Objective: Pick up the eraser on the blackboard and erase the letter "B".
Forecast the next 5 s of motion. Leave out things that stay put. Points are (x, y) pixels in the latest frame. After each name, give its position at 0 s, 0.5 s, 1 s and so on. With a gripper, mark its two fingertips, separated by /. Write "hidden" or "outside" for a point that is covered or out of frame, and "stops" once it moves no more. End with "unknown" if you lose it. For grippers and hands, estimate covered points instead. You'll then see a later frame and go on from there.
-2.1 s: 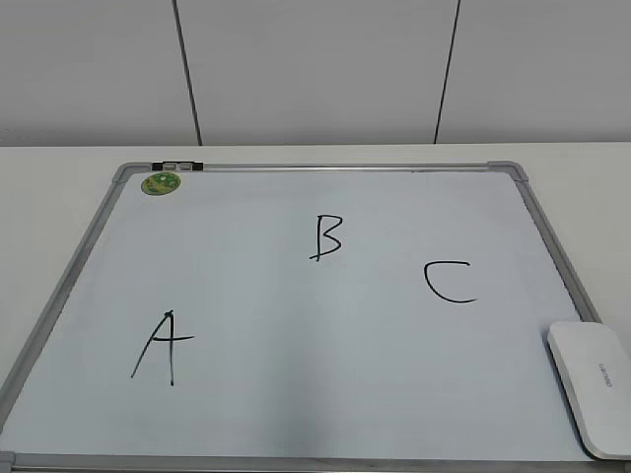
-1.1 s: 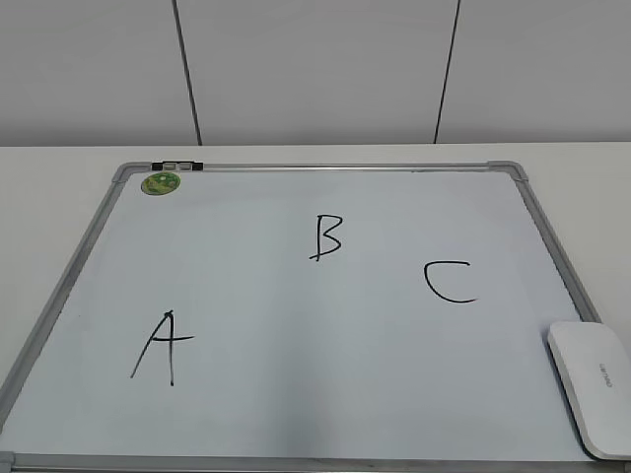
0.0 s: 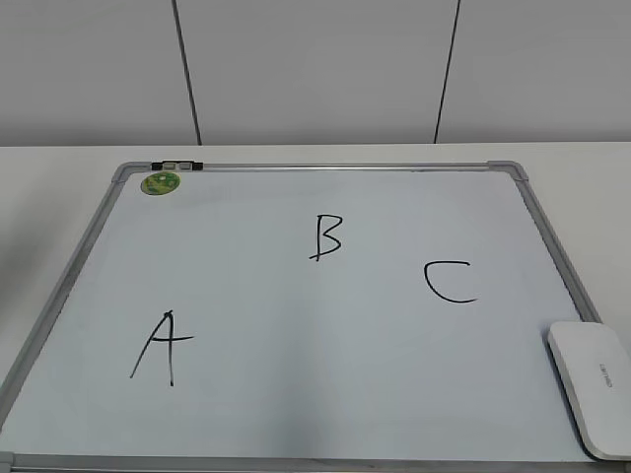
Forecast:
left gripper: outside (38, 250)/(0, 250) (61, 253)/(18, 254) (67, 262)/(31, 264) (73, 271)/(45, 273) (75, 275)/(54, 277) (76, 274)/(61, 278) (76, 274)/(67, 278) stops
right gripper: outside outside outside outside outside outside outside outside outside (606, 382)/(629, 380) (580, 379)/(629, 377)

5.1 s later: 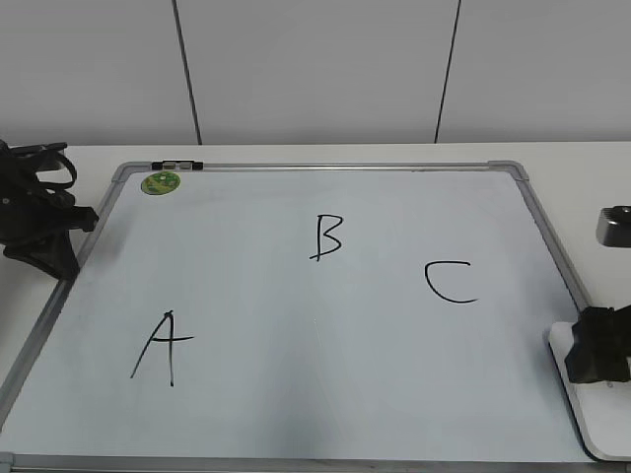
white eraser: (598, 388) (598, 388) (604, 367) (592, 315) (532, 233) (458, 201) (420, 210) (382, 220) (363, 224) (341, 231) (289, 252)
right gripper: (571, 377)/(629, 375) (562, 400)/(629, 394) (566, 379)/(629, 374) (552, 330)/(618, 323) (491, 251)/(566, 234) (423, 214)/(493, 191) (389, 221)/(452, 200) (355, 228)/(411, 209) (338, 232)/(390, 212) (315, 242)/(367, 218) (262, 267)/(314, 236)

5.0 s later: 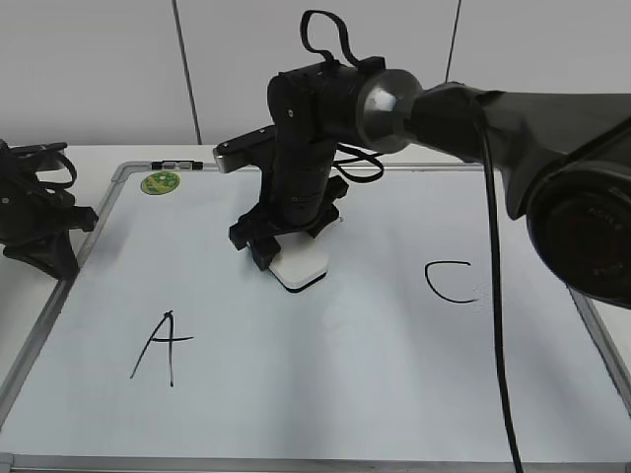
white eraser: (289, 252) (301, 248) (343, 232) (382, 216) (382, 182) (376, 104) (466, 109) (504, 165) (542, 221) (566, 264) (553, 274)
right gripper: (262, 267)/(314, 236) (274, 262)/(325, 233) (318, 243)/(369, 220) (357, 227)/(410, 204) (356, 194)/(411, 171) (348, 117)/(410, 95) (433, 126)/(507, 97) (470, 179)/(542, 158) (508, 231)/(578, 219) (532, 272)/(600, 266) (522, 284)/(589, 278)

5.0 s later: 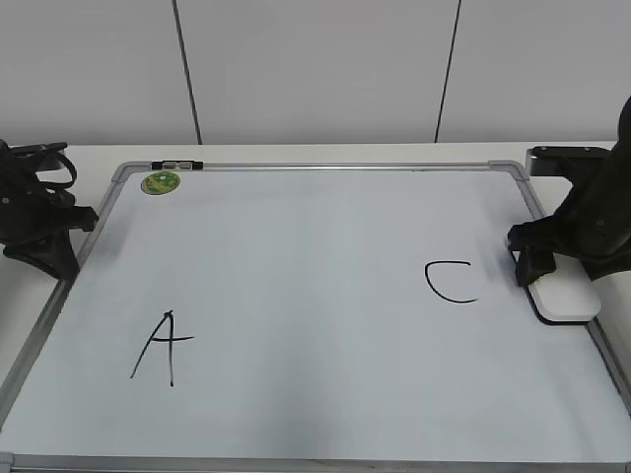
left gripper: (76, 274)/(67, 278) (76, 274)/(67, 278) (77, 271)/(65, 274) (79, 228)/(45, 231) outside outside outside outside outside outside outside
right gripper: (522, 284)/(589, 278) (519, 273)/(590, 268) (534, 210)/(596, 204) (534, 159)/(598, 156) outside outside outside outside outside outside outside

